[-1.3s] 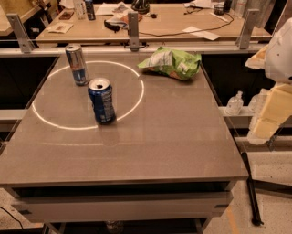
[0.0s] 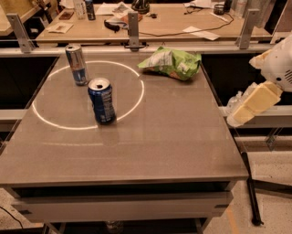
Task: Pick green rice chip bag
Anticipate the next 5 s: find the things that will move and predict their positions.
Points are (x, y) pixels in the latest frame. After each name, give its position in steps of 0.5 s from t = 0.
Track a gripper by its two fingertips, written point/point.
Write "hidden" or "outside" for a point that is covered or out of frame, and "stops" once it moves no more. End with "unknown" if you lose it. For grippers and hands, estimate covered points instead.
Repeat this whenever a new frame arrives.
robot gripper: (231, 122)/(234, 112) (226, 118)/(229, 107) (220, 113)/(224, 103) (215, 107)/(219, 97) (209, 98)/(212, 89) (201, 91)/(205, 81) (193, 84)/(196, 75) (185, 77)/(187, 68) (179, 75)/(182, 64) (175, 75)/(177, 63) (170, 75)/(173, 62)

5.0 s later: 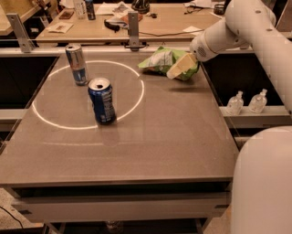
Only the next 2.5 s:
green rice chip bag: (171, 64) (172, 63) (174, 62) (181, 53) (187, 44) (191, 38)
robot gripper: (170, 75)/(173, 62) (173, 77)/(175, 66) (178, 77)/(179, 71) (186, 70)/(186, 64) (194, 63)/(194, 57) (199, 58)/(199, 52)

